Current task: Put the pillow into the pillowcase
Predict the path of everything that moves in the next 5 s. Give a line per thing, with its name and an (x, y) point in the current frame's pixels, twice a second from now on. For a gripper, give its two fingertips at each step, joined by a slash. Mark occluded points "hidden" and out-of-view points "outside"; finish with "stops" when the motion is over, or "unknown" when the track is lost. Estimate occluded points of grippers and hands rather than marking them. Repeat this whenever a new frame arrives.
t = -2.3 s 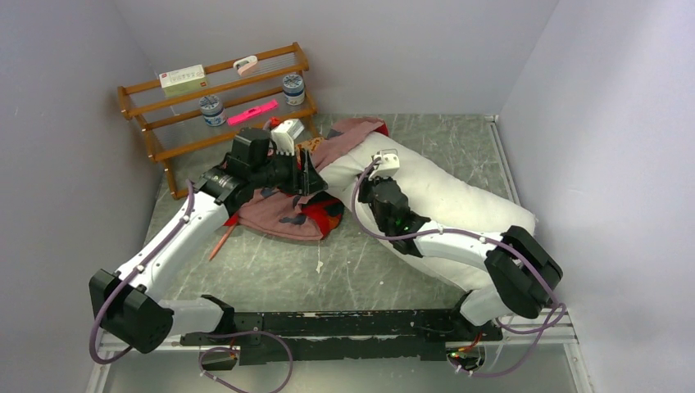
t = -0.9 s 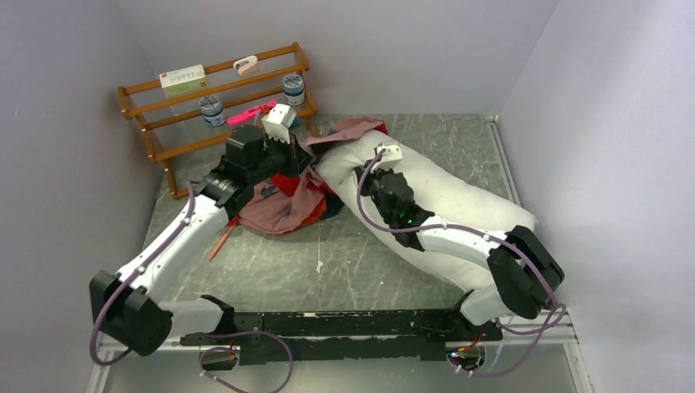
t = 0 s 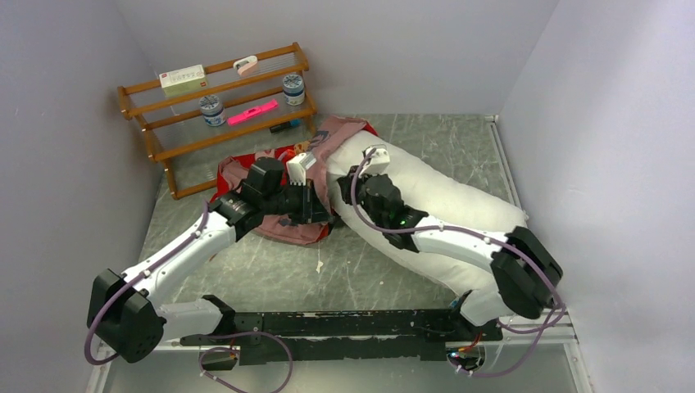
robot's left gripper: (332, 218)/(332, 218) (315, 192)/(329, 198) (311, 163)/(329, 169) (329, 143)/(347, 149) (338, 148)/(338, 148) (357, 134)/(357, 134) (374, 150)/(374, 150) (369, 163)/(375, 165) (310, 162)/(334, 171) (278, 208)/(300, 204) (277, 219)/(295, 211)
robot's right gripper: (339, 178)/(344, 178) (364, 143)/(389, 140) (366, 135)/(390, 132) (362, 157)/(378, 154) (367, 170)/(367, 170) (360, 168)/(360, 168) (374, 159)/(374, 159) (377, 156)/(381, 158) (365, 156)/(392, 151) (331, 225)/(350, 195) (339, 233)/(354, 205)

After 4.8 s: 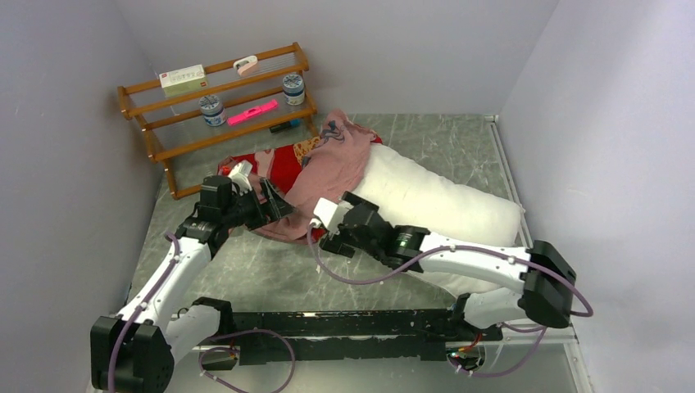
robot's left gripper: (276, 217)/(295, 209) (278, 225)/(296, 216) (288, 211)/(302, 205) (304, 192)/(304, 192) (288, 199)/(305, 196) (294, 205)/(309, 201) (308, 186)/(308, 186) (332, 192)/(332, 192) (328, 200)/(338, 201) (307, 160)/(329, 164) (329, 152)/(353, 157)
robot's right gripper: (338, 235)/(353, 205) (345, 204)/(345, 204) (351, 183)/(351, 183) (351, 181)/(351, 181) (355, 175)/(355, 175) (355, 175)/(355, 175) (357, 169)/(357, 169) (362, 146)/(362, 146) (349, 185)/(350, 184) (347, 181)/(372, 170) (382, 156)/(407, 153)

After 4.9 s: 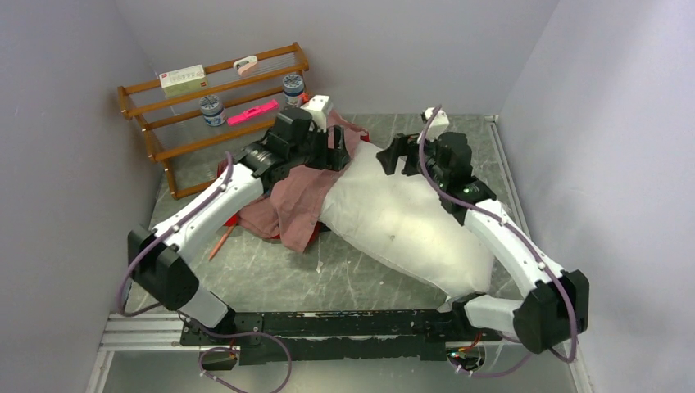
pink and red pillowcase: (294, 188) (291, 191) (289, 193) (289, 193) (303, 182) (306, 177) (306, 175) (306, 175) (308, 171) stops
robot's left gripper: (325, 154)/(349, 159) (345, 140)/(363, 144) (340, 140)/(359, 146) (355, 146)/(355, 146) (383, 140)/(383, 140) (392, 158)/(399, 157) (326, 148)/(350, 153) (282, 193)/(302, 187) (282, 217)/(299, 207) (286, 225)/(301, 214) (287, 221)/(302, 211)
robot's right gripper: (378, 154)/(404, 150) (371, 175)/(387, 172) (362, 187)/(377, 182) (358, 188)/(362, 186) (368, 173)/(368, 173) (388, 166)/(390, 168) (373, 175)/(401, 173) (347, 205)/(373, 184) (341, 225)/(359, 199) (348, 204)/(349, 204) (357, 192)/(357, 192)

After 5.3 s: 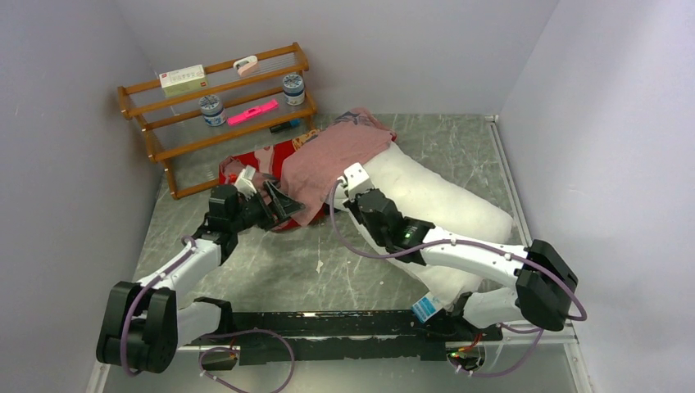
pink and red pillowcase: (308, 168) (306, 168) (303, 168) (301, 173) (301, 186) (301, 192) (301, 192) (306, 184) (320, 159) (342, 136) (338, 146)
robot's left gripper: (291, 216)/(304, 206) (307, 200)/(309, 198) (342, 186)/(342, 186) (358, 207)/(358, 207) (329, 173)/(351, 177) (322, 164)/(348, 169) (344, 172)/(347, 173) (369, 137)/(369, 137) (400, 134)/(400, 134) (390, 151)/(403, 153) (328, 165)/(351, 174)
robot's right gripper: (356, 194)/(356, 194) (360, 187)/(360, 187) (370, 172)/(371, 172) (369, 173)/(369, 173) (351, 217)/(366, 204) (360, 183)/(388, 170) (364, 207)/(388, 193) (372, 198)/(372, 198) (368, 173)/(368, 173) (374, 166)/(374, 166) (382, 163)/(382, 163)

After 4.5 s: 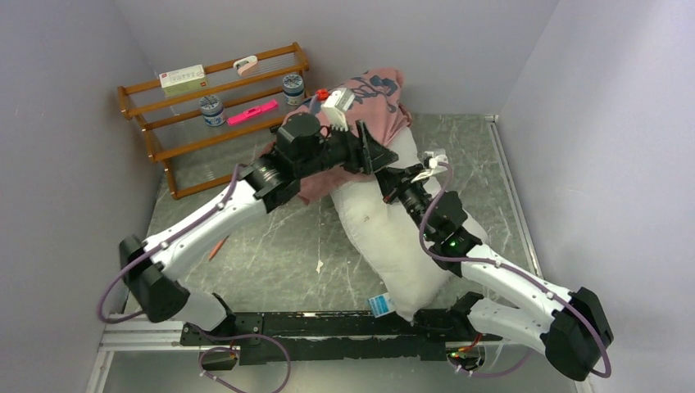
white pillow: (396, 206) (396, 213) (395, 216) (395, 216) (397, 213) (402, 208) (405, 214) (402, 230) (400, 232) (404, 232) (408, 231)
pink and red pillowcase: (343, 135) (338, 147) (333, 153) (331, 153) (328, 160) (321, 170) (317, 186) (316, 208) (318, 216) (320, 213) (321, 209)
robot's left gripper: (382, 153)/(398, 157) (327, 168)/(350, 177) (309, 212)/(333, 220) (317, 195)/(337, 200) (339, 201)/(339, 201) (356, 226)/(356, 226) (356, 238)/(366, 248) (338, 197)/(357, 209) (336, 154)/(362, 161) (356, 168)/(363, 170) (373, 152)/(373, 152)
robot's right gripper: (375, 165)/(375, 165) (383, 163)/(383, 163) (395, 160)/(395, 160) (396, 160)/(396, 160) (389, 155)/(389, 155) (385, 153)/(385, 153) (370, 189)/(374, 187) (374, 186)/(401, 173) (387, 170)/(414, 165) (382, 199)/(391, 199) (379, 182)/(379, 182)

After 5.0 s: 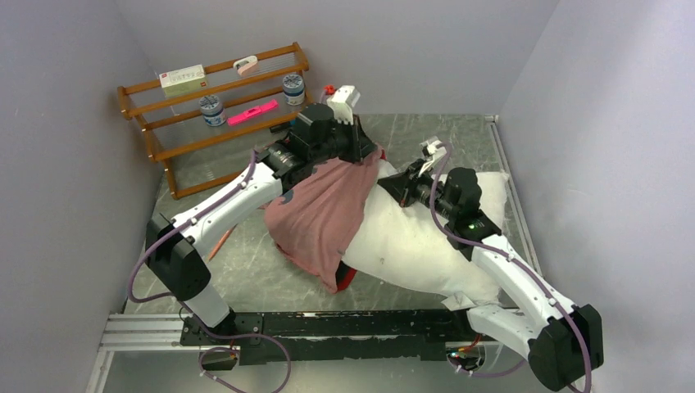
white pillow: (408, 231) (417, 218) (404, 215) (402, 208) (401, 202) (401, 202) (401, 202) (399, 200) (396, 198) stops
pink and red pillowcase: (321, 208) (335, 178) (324, 190) (321, 181) (319, 173) (319, 170) (319, 167) stops
robot's left gripper: (377, 147)/(377, 147) (397, 130)/(397, 130) (380, 158)/(393, 161) (329, 197)/(349, 204) (316, 231)/(338, 238) (321, 236)/(348, 247) (330, 234)/(330, 234) (336, 225)/(336, 225) (351, 233)/(351, 233) (342, 238)/(348, 240) (326, 223)/(353, 233)
robot's right gripper: (379, 180)/(379, 180) (387, 162)/(387, 162) (393, 165)/(403, 163) (383, 188)/(410, 176) (372, 221)/(396, 198) (374, 226)/(397, 200) (372, 232)/(393, 206) (374, 209)/(374, 209) (366, 185)/(366, 185) stops

